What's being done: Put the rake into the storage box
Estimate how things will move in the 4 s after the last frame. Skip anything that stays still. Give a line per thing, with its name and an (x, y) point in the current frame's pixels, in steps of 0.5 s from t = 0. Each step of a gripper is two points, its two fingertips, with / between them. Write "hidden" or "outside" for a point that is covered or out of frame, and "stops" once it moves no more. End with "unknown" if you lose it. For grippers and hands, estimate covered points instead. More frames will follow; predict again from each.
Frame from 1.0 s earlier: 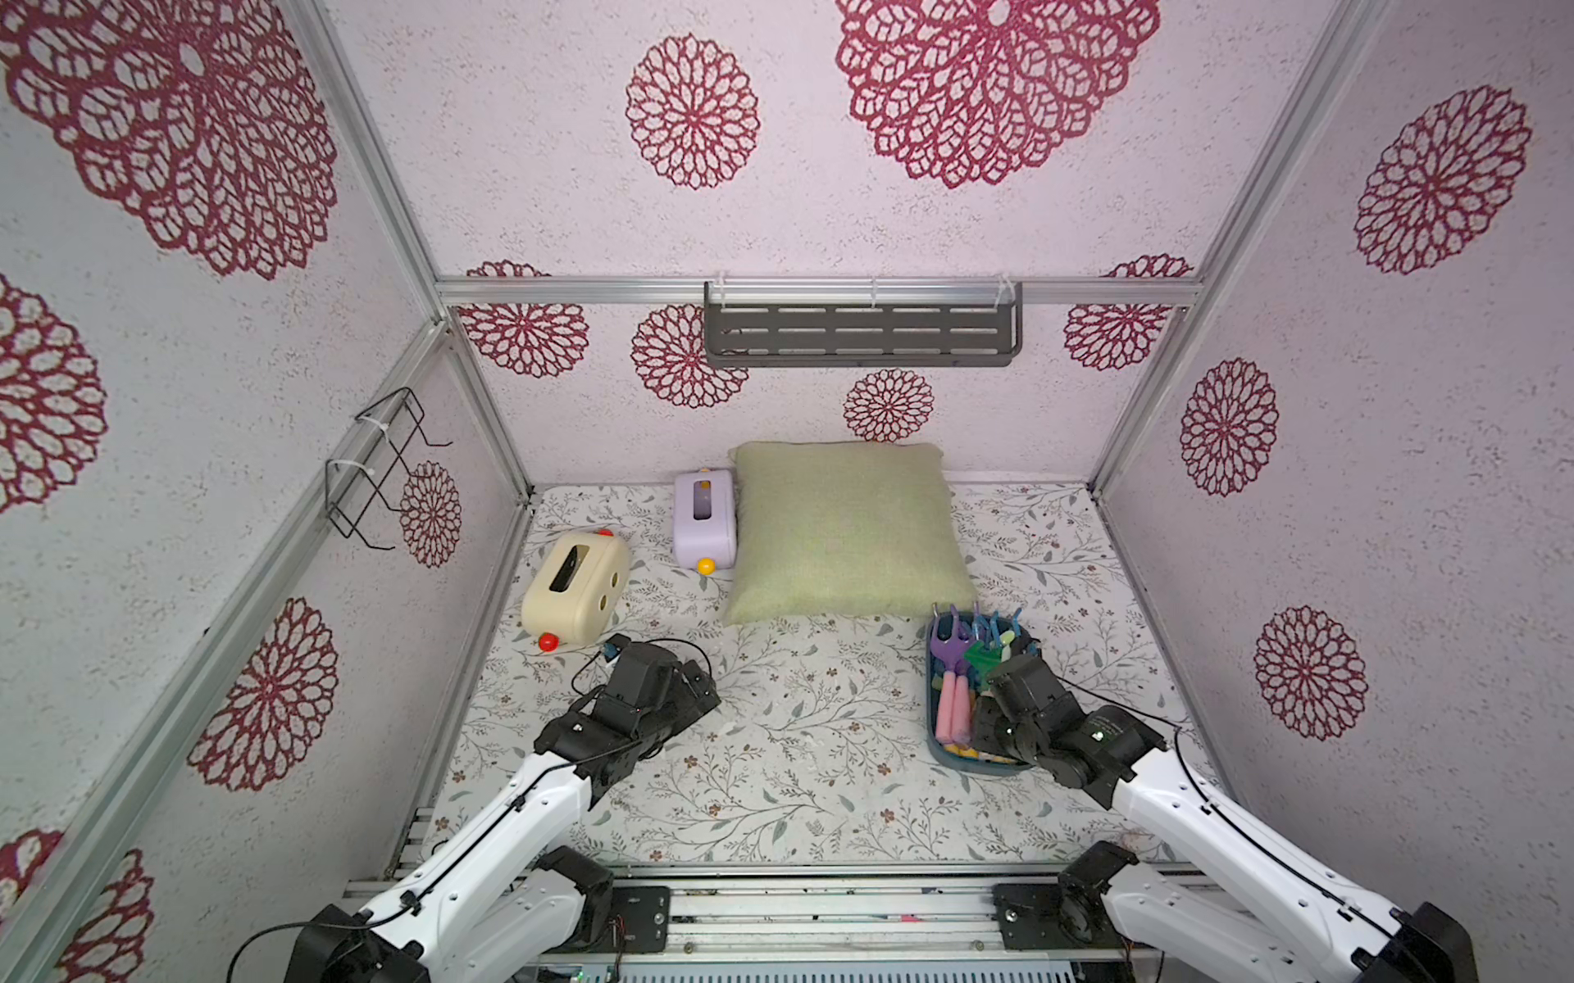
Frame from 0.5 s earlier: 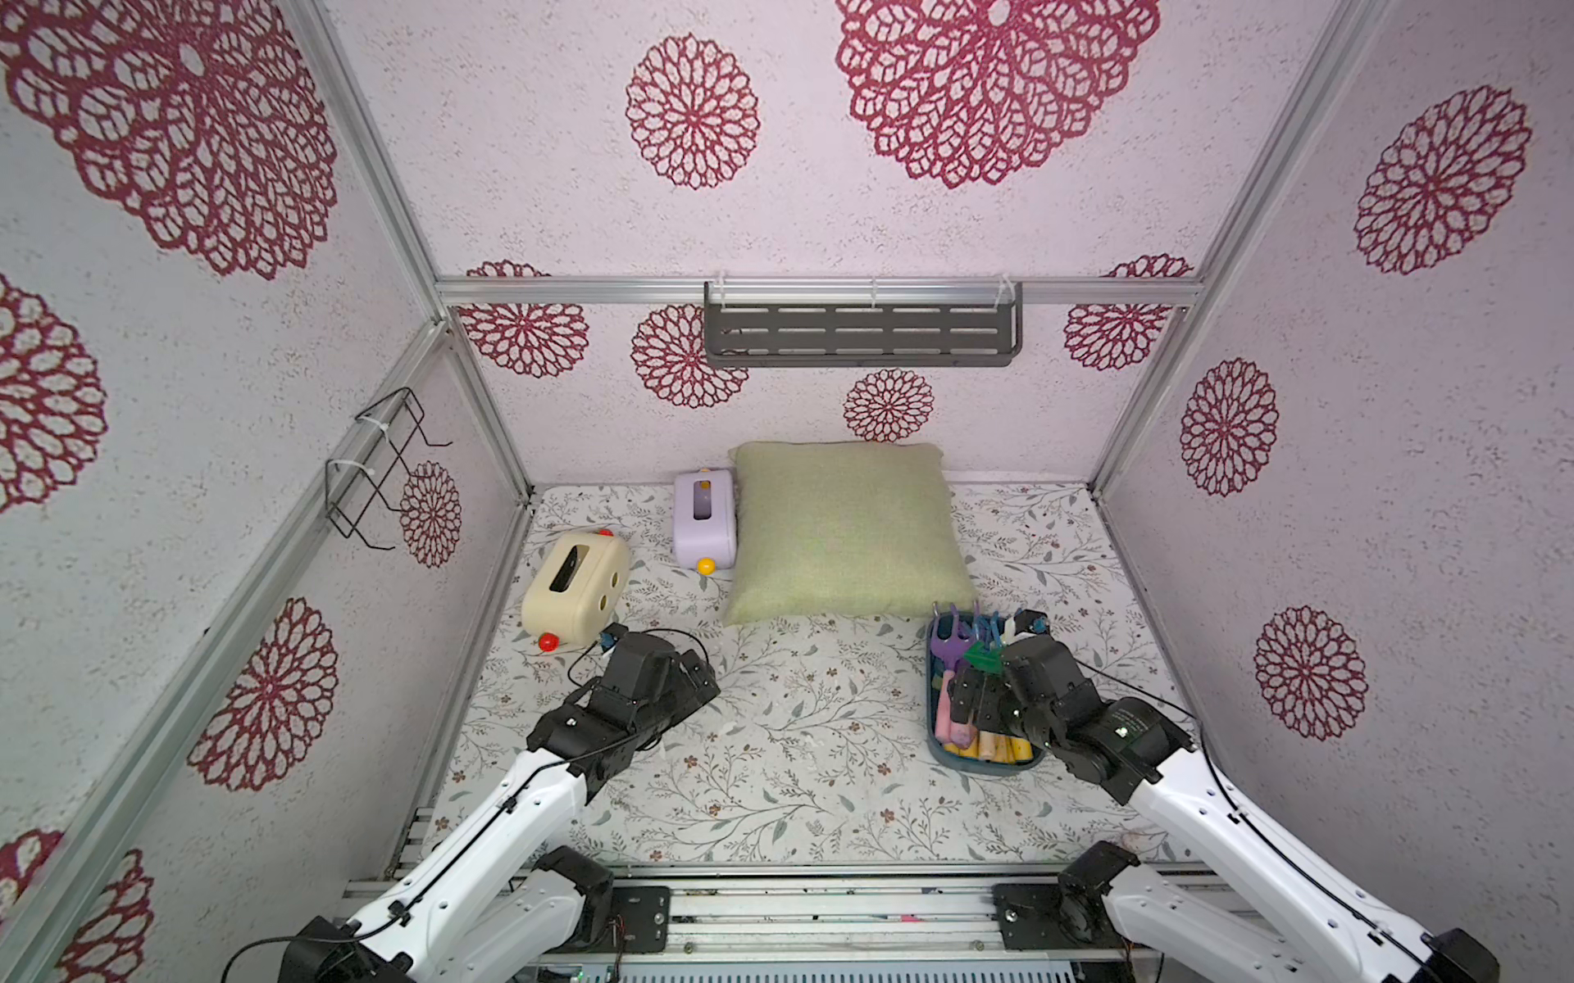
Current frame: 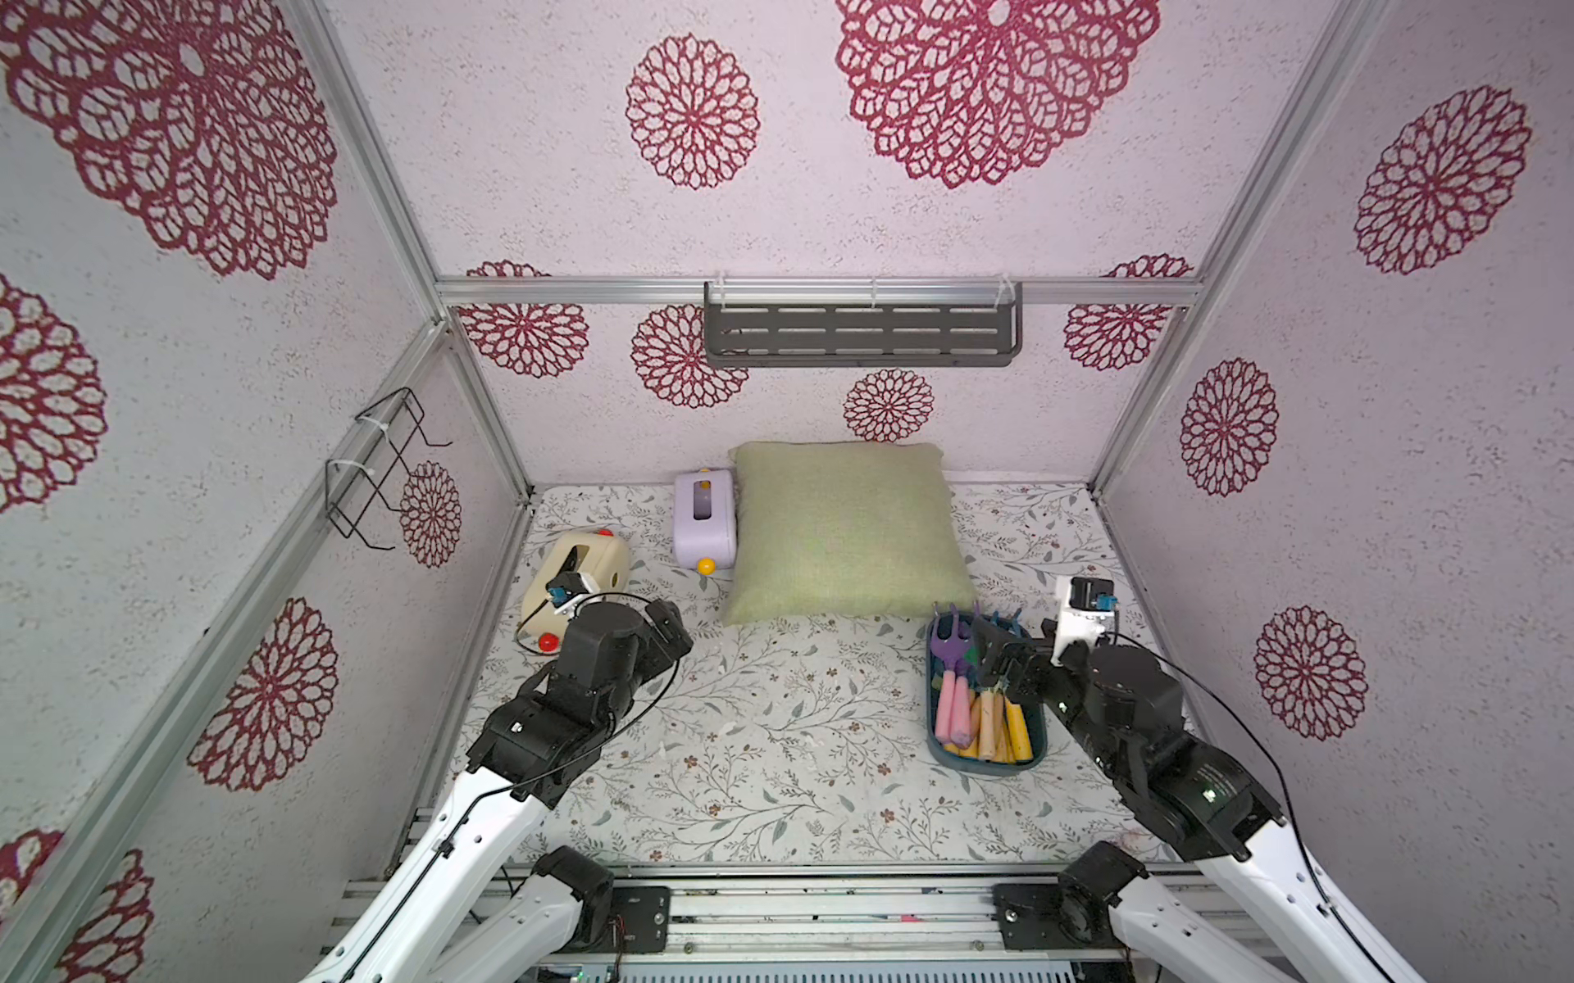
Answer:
robot's left gripper: (619, 645)/(677, 609) (572, 629)/(637, 601) (530, 647)/(593, 622) (540, 634)/(603, 616) (554, 614)/(616, 604) (561, 606)/(622, 599) (550, 603)/(611, 592) stops
robot's right gripper: (974, 623)/(1041, 624) (1080, 602)/(1151, 629) (1084, 653)/(1143, 687) (1043, 630)/(1109, 649) (1035, 625)/(1103, 640) (1025, 635)/(1091, 646) (1025, 629)/(1092, 641) stops

